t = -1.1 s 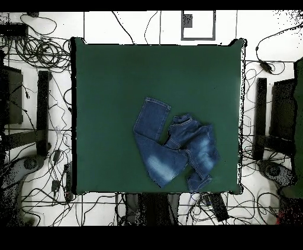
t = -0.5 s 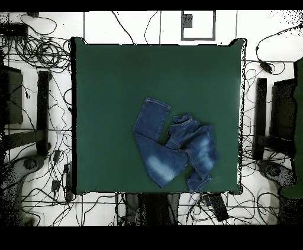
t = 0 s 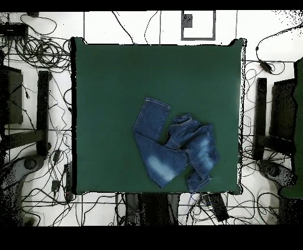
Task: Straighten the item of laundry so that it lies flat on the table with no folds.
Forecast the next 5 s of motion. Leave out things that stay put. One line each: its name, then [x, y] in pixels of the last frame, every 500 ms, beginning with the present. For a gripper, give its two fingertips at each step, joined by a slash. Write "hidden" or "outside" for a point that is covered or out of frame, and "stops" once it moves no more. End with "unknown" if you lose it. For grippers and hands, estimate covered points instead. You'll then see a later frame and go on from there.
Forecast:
gripper: outside outside [297, 228]/outside [283, 215]/[292, 238] [275, 201]/[284, 222] [274, 193]/[282, 212] [271, 180]/[278, 198] [267, 171]/[274, 188] [262, 163]/[269, 178] [253, 157]/[260, 172] [246, 152]/[252, 166]

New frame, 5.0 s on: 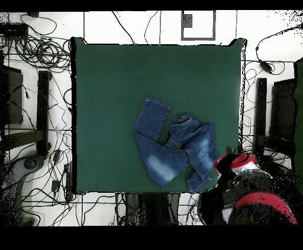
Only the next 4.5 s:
gripper: [243, 151]/[250, 164] [231, 152]/[237, 165] [223, 152]/[229, 163] [216, 150]/[222, 161] [215, 150]/[221, 160] [215, 150]/[221, 160] [219, 151]/[225, 161] [227, 162]/[234, 175] [244, 174]/[251, 189] [273, 196]/[281, 215]

